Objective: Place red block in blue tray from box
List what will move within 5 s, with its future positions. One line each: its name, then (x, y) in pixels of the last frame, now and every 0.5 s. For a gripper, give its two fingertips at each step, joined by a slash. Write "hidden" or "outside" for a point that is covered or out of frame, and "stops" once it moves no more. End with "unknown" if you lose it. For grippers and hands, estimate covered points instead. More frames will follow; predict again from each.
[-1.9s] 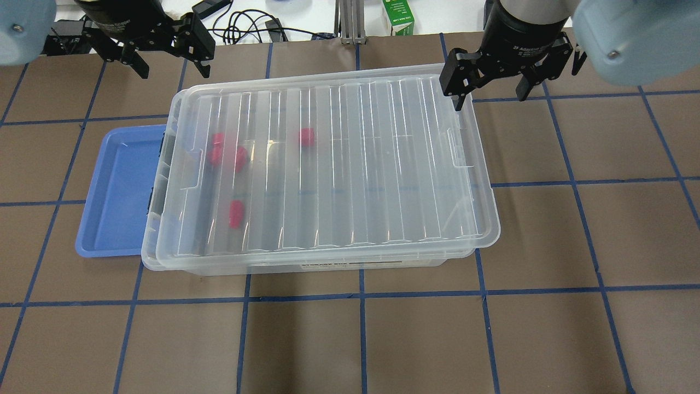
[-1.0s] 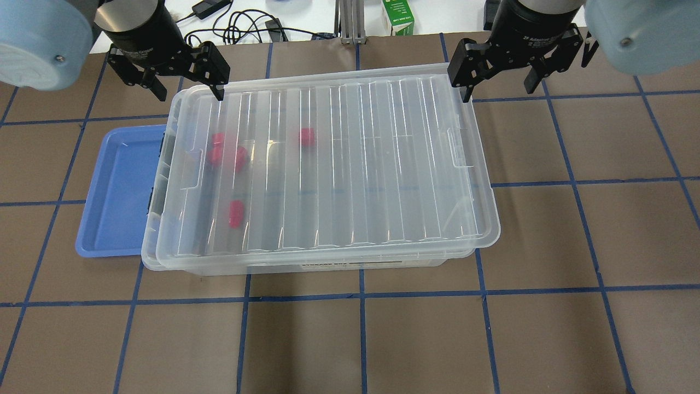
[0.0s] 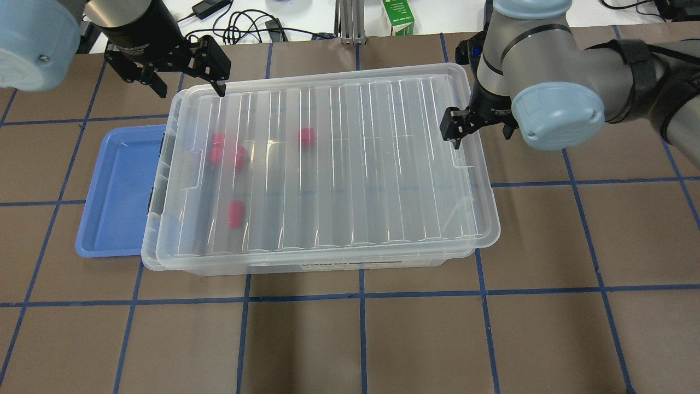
clear plastic lid: (325, 162) (350, 161) (375, 160) (415, 158) (422, 158) stops
robot's left gripper: (168, 93)/(221, 92) (159, 96)/(213, 95) (155, 99)/(211, 98) (168, 111)/(221, 109) (198, 156)/(245, 157) (209, 178)/(251, 180) (213, 193)/(254, 191) (213, 204)/(253, 200) (216, 213)/(255, 209) (219, 216)/(257, 211) (225, 213)/(254, 209)
robot's right gripper: (457, 145)/(504, 135) (480, 151)/(528, 137) (523, 140)/(573, 125) (567, 137)/(618, 122) (573, 138)/(625, 123) (558, 129)/(609, 116) (510, 108)/(567, 99) (487, 91)/(547, 88) stops

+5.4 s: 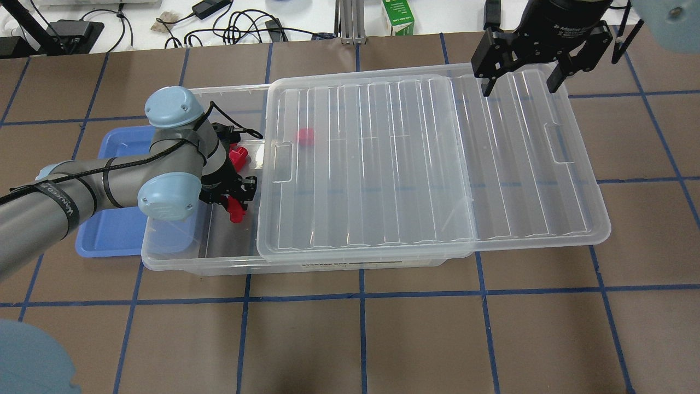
clear plastic lid: (422, 158) (422, 158) (422, 158) (422, 158) (422, 158) (422, 158) (422, 158) (422, 158) (397, 159) (366, 161) (353, 162)
red block: (235, 209) (215, 178) (175, 156) (106, 162) (126, 179) (138, 189) stops
robot's left gripper: (229, 204)/(243, 202) (205, 165)/(222, 164) (134, 140)/(151, 139) (101, 159)/(115, 159) (128, 181)/(140, 181) (126, 181)/(141, 181) (87, 143)/(124, 142) (123, 95)/(172, 98) (177, 87)/(232, 95) (168, 96)/(225, 104) (131, 104)/(189, 108)
robot's right gripper: (488, 89)/(549, 86) (488, 91)/(550, 87) (488, 91)/(550, 87) (488, 91)/(550, 87) (530, 87)/(591, 78) (638, 99)/outside (633, 136)/(687, 131) (603, 157)/(652, 153) (569, 159)/(615, 156) (510, 156)/(555, 153) (495, 156)/(540, 152)

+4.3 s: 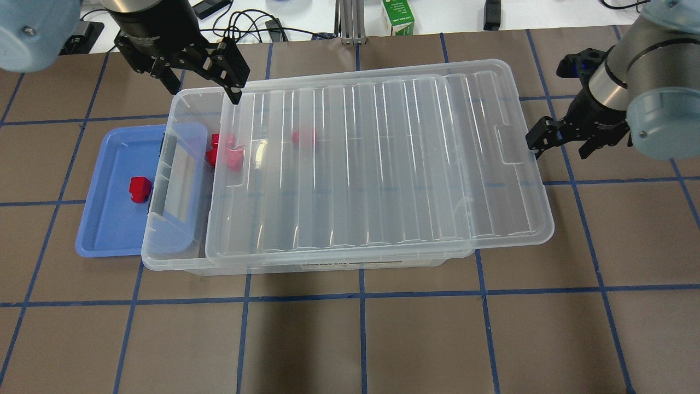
clear plastic lid: (372, 161) (359, 162) (346, 162) (335, 163) stops
robot's left gripper: (179, 91)/(235, 99) (142, 100)/(200, 106) (125, 107)/(183, 111) (124, 109)/(182, 112) (129, 118)/(186, 122) (136, 121)/(192, 126) (143, 125)/(198, 129) stops
robot's right gripper: (534, 156)/(580, 153) (496, 157)/(542, 153) (496, 148)/(542, 143) (485, 103)/(540, 96) (467, 109)/(529, 104) stops

